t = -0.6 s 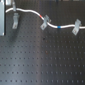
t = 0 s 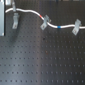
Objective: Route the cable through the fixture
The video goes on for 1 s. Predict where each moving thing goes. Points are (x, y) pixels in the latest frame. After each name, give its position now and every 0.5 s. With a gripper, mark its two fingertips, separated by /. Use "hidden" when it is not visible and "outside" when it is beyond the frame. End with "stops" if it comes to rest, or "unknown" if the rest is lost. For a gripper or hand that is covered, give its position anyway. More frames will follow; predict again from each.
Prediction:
white cable with colored bands: (44, 20) (43, 19) (42, 19)
robot gripper: (15, 11)/(15, 9) (15, 14)/(15, 12) (12, 15)/(14, 13)

